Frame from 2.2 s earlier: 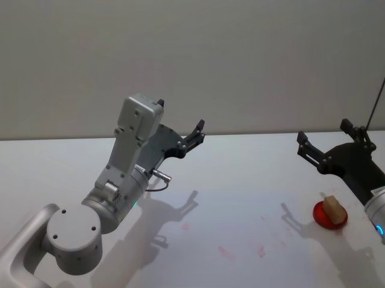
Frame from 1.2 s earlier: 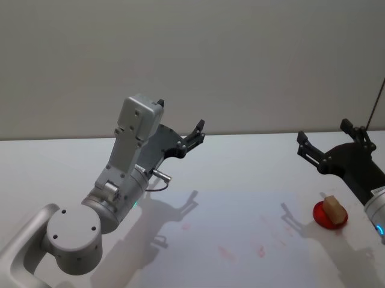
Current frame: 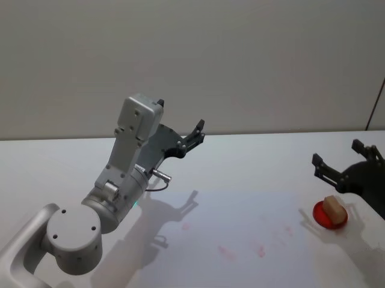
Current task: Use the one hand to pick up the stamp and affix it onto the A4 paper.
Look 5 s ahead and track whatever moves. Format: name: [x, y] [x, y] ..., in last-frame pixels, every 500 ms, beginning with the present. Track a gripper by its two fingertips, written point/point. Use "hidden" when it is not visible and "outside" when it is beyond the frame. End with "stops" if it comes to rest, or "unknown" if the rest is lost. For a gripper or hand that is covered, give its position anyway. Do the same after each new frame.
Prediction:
robot's right gripper: [315, 161]/[353, 147] [326, 185]/[362, 173] [333, 197]/[368, 187] [334, 206]/[370, 194] [330, 215]/[365, 202] [326, 219]/[361, 206] [322, 221]/[357, 209] [320, 220]/[355, 208] [317, 217]/[350, 205] [320, 213]/[340, 206] [324, 211]/[331, 209]

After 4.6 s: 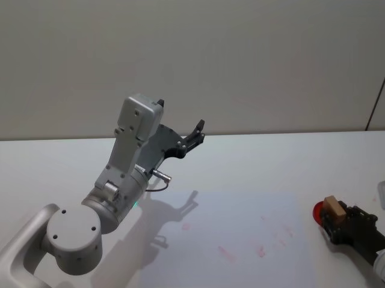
wooden stamp: [334, 210] [333, 211] [332, 212] [331, 211] [318, 199] [290, 205] [273, 219] [258, 231] [256, 236] [255, 234] [257, 230]
robot's right gripper: [321, 212]/[337, 206] [323, 212]/[331, 209] [323, 214]/[331, 211] [322, 211]/[330, 208] [309, 199]/[317, 196] [282, 206]/[289, 202] [258, 222]/[265, 217] [250, 233]/[257, 228] [249, 238]/[255, 233] [248, 239]/[255, 234] [246, 232]/[253, 227]

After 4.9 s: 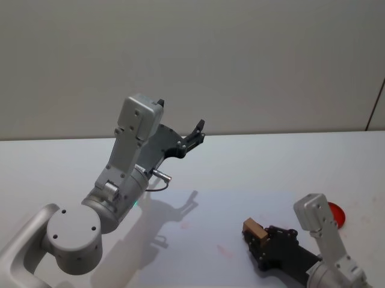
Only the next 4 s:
wooden stamp: [254, 233] [269, 219] [284, 205] [298, 198] [313, 202] [327, 206] [336, 208] stops
robot's right gripper: [247, 236]/[254, 231] [246, 212]/[253, 207] [265, 199]/[272, 194] [295, 200]/[303, 196] [320, 205]/[327, 201] [327, 207]/[335, 203] [326, 211]/[336, 206] [317, 213]/[343, 201] [316, 202]/[350, 187]

